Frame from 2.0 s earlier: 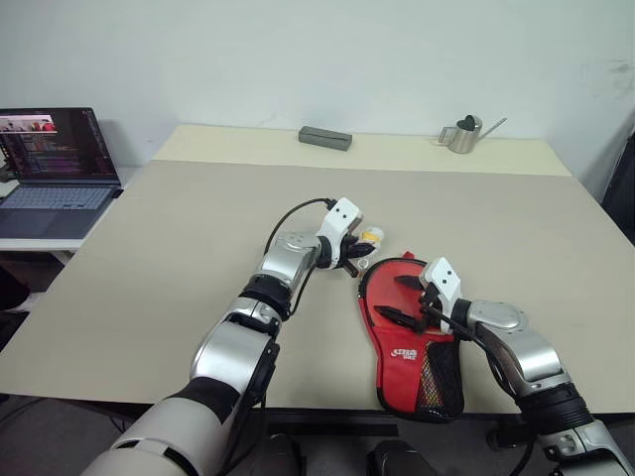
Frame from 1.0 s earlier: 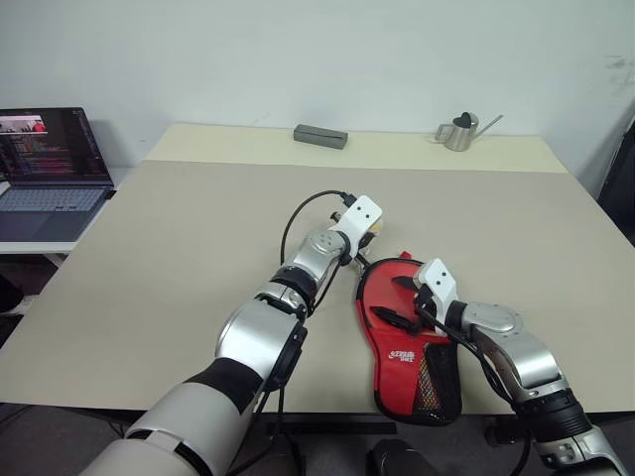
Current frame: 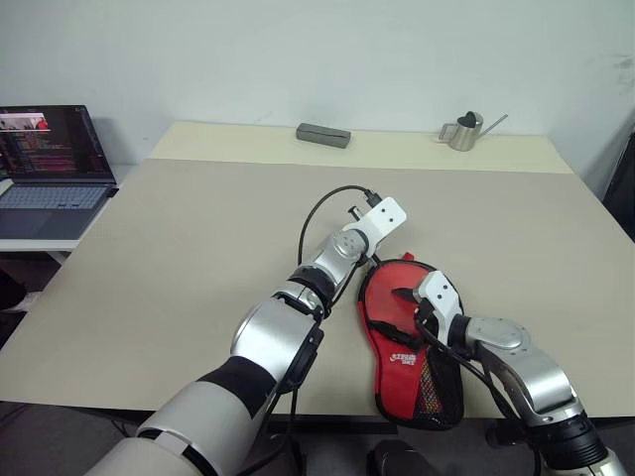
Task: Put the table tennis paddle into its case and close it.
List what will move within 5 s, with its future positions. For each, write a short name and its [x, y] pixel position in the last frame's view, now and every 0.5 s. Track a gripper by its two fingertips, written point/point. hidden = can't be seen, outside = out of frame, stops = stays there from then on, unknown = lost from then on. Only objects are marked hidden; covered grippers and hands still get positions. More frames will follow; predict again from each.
left gripper: [382, 230]/[388, 236] [388, 229]/[393, 234] [392, 231]/[398, 236] [392, 235]/[403, 245] [387, 217]/[426, 254] [405, 167]/[442, 183] [377, 191]/[407, 210] [371, 231]/[397, 257] [387, 267]/[406, 302] [423, 283]/[436, 325] [423, 289]/[436, 331]
right gripper: [391, 291]/[368, 321] [392, 295]/[370, 326] [393, 299]/[371, 330] [391, 300]/[369, 330] [388, 298]/[365, 328] [381, 293]/[360, 324] [409, 280]/[388, 308] [444, 264]/[422, 289] [475, 254]/[453, 276] [479, 254]/[457, 279] [454, 211]/[428, 229]

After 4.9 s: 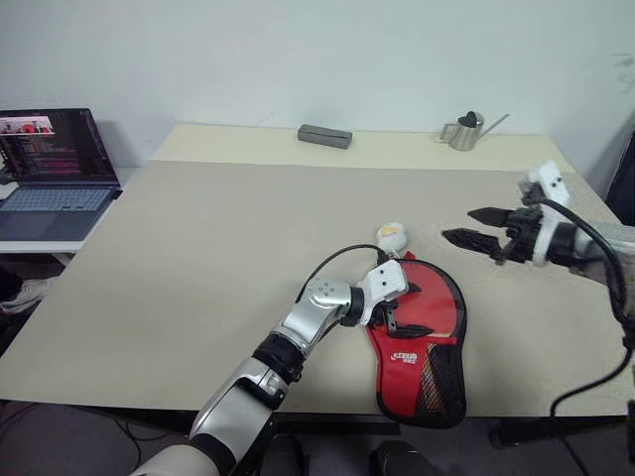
red paddle case: [417, 339] [421, 339] [421, 339] [421, 339] [421, 339] [421, 339] [423, 340] [429, 343] [433, 347] [439, 350] [444, 356]
white plush zipper charm: [392, 237] [397, 239] [395, 240] [395, 240] [395, 236] [429, 236] [461, 254] [491, 294] [508, 336] [527, 366] [536, 400]
left gripper: [422, 290]/[435, 331] [427, 289]/[440, 330] [425, 289]/[438, 330] [425, 289]/[438, 330] [424, 290]/[437, 331] [425, 291]/[439, 332] [426, 291]/[442, 332] [431, 293]/[446, 332] [435, 296]/[450, 336] [440, 298]/[456, 339] [447, 302]/[463, 347]
right gripper: [466, 213]/[442, 233] [404, 204]/[376, 213] [397, 226]/[379, 229] [393, 230]/[380, 235] [390, 229]/[388, 233] [424, 229]/[422, 233] [455, 245]/[453, 250] [485, 284]/[481, 289] [508, 326]/[503, 332] [523, 351]/[516, 360] [533, 384]/[527, 395]

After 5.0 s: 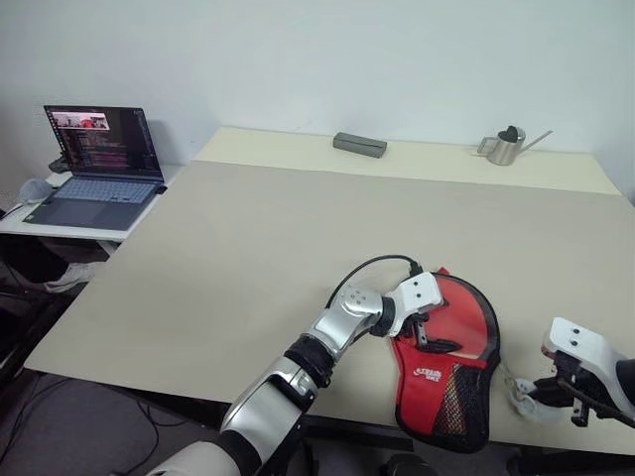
red paddle case: [444, 356] [449, 363] [446, 360] [444, 357] [442, 353] [435, 346] [422, 334] [407, 319] [406, 313] [406, 307] [407, 307]
white plush zipper charm: [536, 400] [554, 425] [528, 411] [514, 402] [515, 400] [508, 392] [494, 375] [482, 354] [485, 349] [488, 343] [490, 343]
left gripper: [447, 302]/[463, 347] [455, 309]/[468, 355] [450, 306]/[465, 351] [442, 297]/[457, 337] [414, 254]/[428, 294] [377, 251]/[389, 288] [370, 253]/[382, 289] [365, 254]/[378, 291] [366, 255]/[379, 292] [368, 257]/[381, 294] [371, 259]/[383, 298]
right gripper: [533, 384]/[527, 395] [551, 405]/[545, 419] [538, 386]/[534, 404] [520, 310]/[512, 321] [483, 292]/[476, 299] [461, 277]/[455, 282] [439, 264]/[433, 269] [415, 248]/[410, 253] [414, 243]/[409, 249] stops

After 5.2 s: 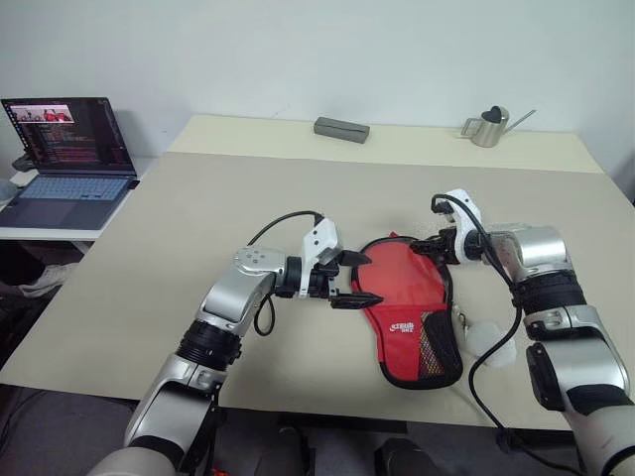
red paddle case: [408, 308] [408, 308] [409, 308] [411, 308] [411, 308] [410, 309] [408, 310] [407, 313] [407, 315] [411, 317] [414, 320]
white plush zipper charm: [490, 343] [490, 343] [491, 343] [491, 343] [491, 343] [491, 342] [489, 339] [496, 352] [506, 374] [510, 415] [512, 454]
left gripper: [372, 261]/[384, 299] [395, 262]/[404, 301] [412, 267]/[421, 306] [420, 272]/[429, 311] [419, 272]/[428, 311] [418, 272]/[427, 312] [416, 274]/[422, 314] [409, 279]/[418, 316] [406, 281]/[417, 318] [409, 283]/[419, 320] [411, 285]/[421, 322]
right gripper: [412, 243]/[409, 248] [455, 264]/[446, 276] [484, 289]/[473, 304] [495, 311]/[484, 328] [494, 323]/[480, 343] [495, 324]/[476, 347] [495, 328]/[480, 343] [502, 341]/[487, 358] [512, 361]/[496, 381] [516, 399]/[500, 425] [520, 437]/[505, 465]

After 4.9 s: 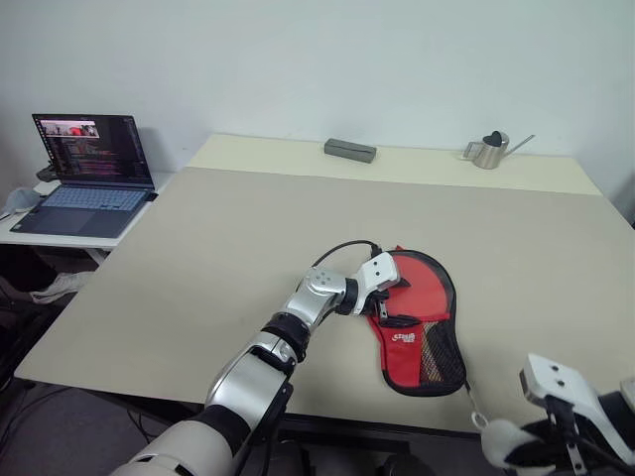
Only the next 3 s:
white plush zipper charm: [513, 447] [498, 461] [468, 445] [423, 449] [441, 457] [443, 456] [440, 449]
left gripper: [411, 285]/[421, 321] [413, 286]/[423, 322] [414, 286]/[424, 322] [415, 286]/[424, 322] [402, 286]/[409, 325] [368, 242]/[379, 285] [297, 225]/[321, 260]
right gripper: [519, 429]/[504, 460] [509, 446]/[494, 473] [477, 426]/[464, 469] [463, 439]/[456, 474] [451, 334]/[448, 367] [449, 273]/[444, 297] [464, 242]/[455, 260]

